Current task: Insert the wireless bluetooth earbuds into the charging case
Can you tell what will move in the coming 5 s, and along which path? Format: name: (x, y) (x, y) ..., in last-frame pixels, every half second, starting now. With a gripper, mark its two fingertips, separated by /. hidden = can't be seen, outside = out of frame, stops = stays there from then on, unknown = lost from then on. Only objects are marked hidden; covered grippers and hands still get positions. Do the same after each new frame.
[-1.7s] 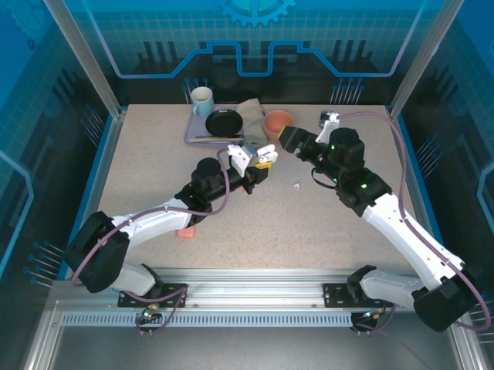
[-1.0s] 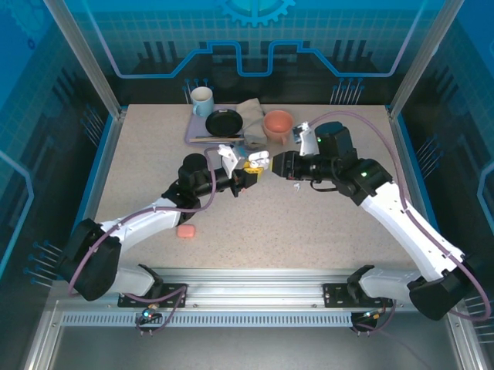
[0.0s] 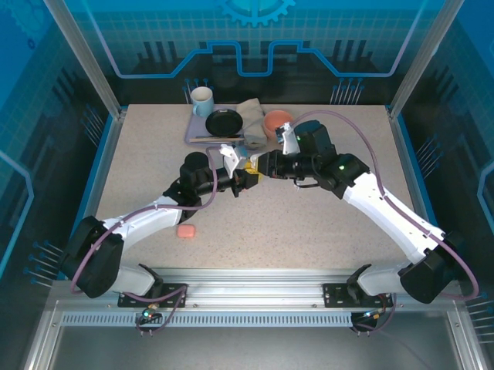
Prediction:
white charging case: (260, 160) (257, 162) (254, 163) (243, 165) (239, 163) stops
robot's left gripper: (261, 166)/(263, 170) (261, 166)/(263, 170) (255, 167)/(258, 172) (243, 169)/(246, 173) (239, 166)/(243, 171) stops
robot's right gripper: (257, 165)/(259, 166) (259, 163)/(262, 164) (290, 156)/(307, 162) (288, 185)/(314, 188) (289, 180)/(305, 180) (291, 184)/(304, 184) (292, 185)/(304, 185) (292, 184)/(302, 185) stops

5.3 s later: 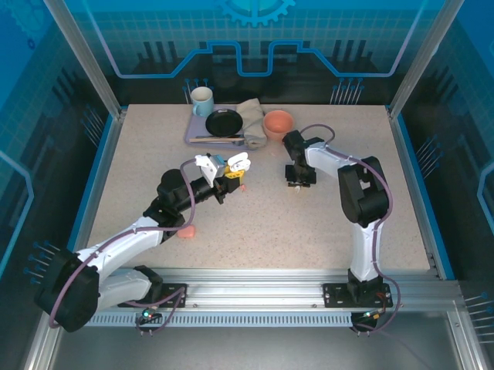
white charging case: (239, 163) (240, 163) (240, 163) (240, 163) (240, 163) (243, 161) (249, 157) (257, 150) (261, 146) stops
robot's left gripper: (239, 166)/(243, 171) (239, 166)/(243, 170) (240, 166)/(243, 171) (240, 166)/(243, 171) (240, 166)/(243, 171) (240, 167)/(243, 171) (244, 165)/(247, 169) (259, 155)/(262, 159) (263, 149)/(265, 154) stops
robot's right gripper: (295, 185)/(301, 186) (294, 189)/(303, 189) (295, 190)/(304, 190) (295, 190)/(303, 190) (298, 192)/(304, 192) (298, 177)/(304, 178) (298, 141)/(306, 142) (284, 125)/(292, 124) (276, 130)/(283, 127) (270, 133)/(277, 131) (268, 137)/(275, 135)

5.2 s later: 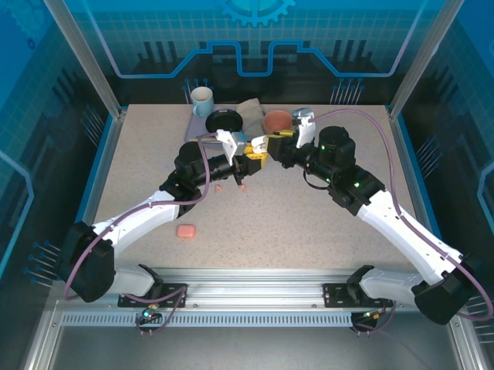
white charging case: (262, 145) (262, 146) (262, 146) (262, 145) (265, 150) (268, 156) (272, 163) (284, 151) (299, 175) stops
robot's left gripper: (264, 149)/(267, 154) (264, 150)/(267, 155) (264, 150)/(267, 155) (264, 150)/(267, 155) (264, 150)/(267, 155) (266, 155)/(269, 160) (270, 163)/(273, 168) (283, 155)/(285, 157) (298, 176)/(302, 175) (291, 178)/(303, 172) (268, 175)/(289, 168)
robot's right gripper: (268, 137)/(274, 135) (268, 139)/(274, 136) (265, 145)/(272, 142) (264, 149)/(277, 142) (281, 137)/(296, 131) (265, 122)/(280, 122) (271, 155)/(284, 153) (311, 166)/(326, 170) (313, 174)/(327, 180) (313, 174)/(331, 181) (313, 175)/(335, 184)

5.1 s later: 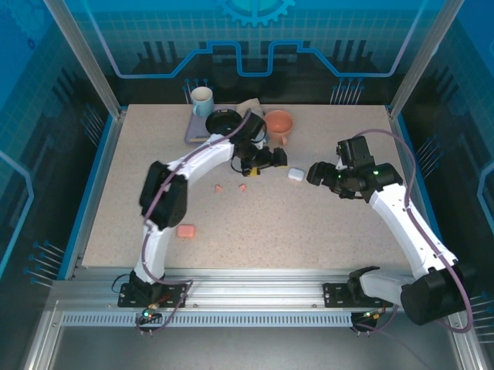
pink charging case: (186, 231) (186, 231) (186, 231) (186, 231) (192, 232) (207, 233) (250, 222) (275, 219) (276, 219) (275, 217) (269, 200)
robot's left gripper: (260, 173)/(283, 167) (186, 184)/(209, 171) (143, 182)/(160, 160) (133, 184)/(145, 159) (133, 183)/(143, 158) (138, 185)/(147, 160) (157, 177)/(168, 154) (192, 179)/(208, 161) (204, 190)/(221, 174) (208, 200)/(223, 183) (227, 202)/(243, 195)
robot's right gripper: (313, 177)/(335, 186) (265, 195)/(288, 197) (190, 212)/(216, 212) (178, 224)/(202, 224) (180, 230)/(201, 230) (197, 233)/(214, 233) (244, 219)/(259, 220) (268, 217)/(286, 219) (268, 217)/(287, 220) (269, 216)/(285, 219) (260, 191)/(274, 198)

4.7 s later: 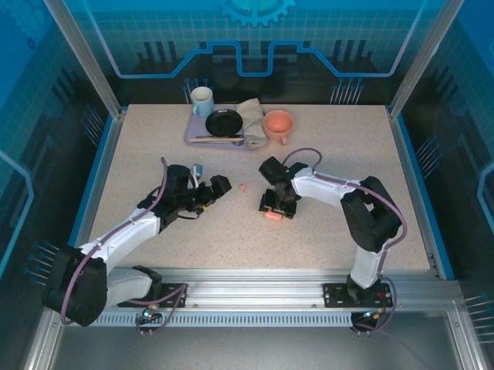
pink charging case: (273, 214) (266, 190) (256, 180) (256, 180) (256, 180) (255, 179) (254, 178) (249, 174) (246, 171) stops
robot's left gripper: (215, 199)/(231, 186) (234, 201)/(250, 199) (240, 198)/(254, 196) (246, 184)/(258, 182) (251, 180)/(259, 179) (253, 180)/(256, 179) (248, 174)/(251, 174) (244, 167)/(246, 167) (244, 173)/(246, 173) (243, 171)/(245, 171) (243, 168)/(245, 169)
robot's right gripper: (266, 211)/(281, 215) (260, 184)/(272, 193) (252, 174)/(262, 186) (250, 173)/(260, 185) (249, 173)/(259, 186) (249, 172)/(259, 185) (272, 146)/(285, 160) (260, 166)/(272, 168) (248, 167)/(259, 168) (270, 172)/(279, 176) (258, 168)/(265, 170)

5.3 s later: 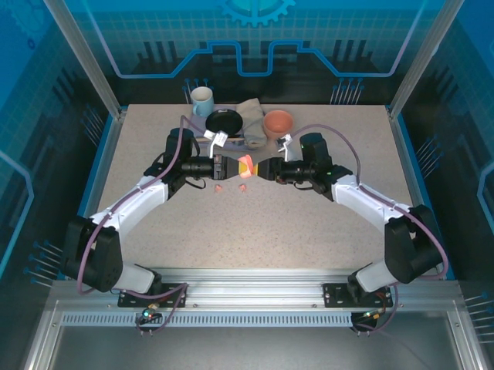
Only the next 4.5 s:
pink charging case: (245, 166) (245, 164) (246, 160) (259, 148) (262, 148) (259, 155) (254, 169) (250, 177) stops
robot's left gripper: (243, 168)/(245, 168) (244, 165)/(246, 165) (241, 164)/(247, 164) (226, 152)/(241, 153) (226, 154)/(244, 153) (236, 156)/(248, 160) (237, 170)/(247, 173) (241, 173)/(247, 175) (242, 177)/(246, 177) (244, 180)/(247, 180)
robot's right gripper: (254, 171)/(260, 173) (250, 166)/(254, 168) (251, 166)/(251, 166) (266, 152)/(266, 152) (272, 149)/(272, 149) (267, 154)/(267, 154) (261, 167)/(261, 167) (257, 175)/(257, 175) stops

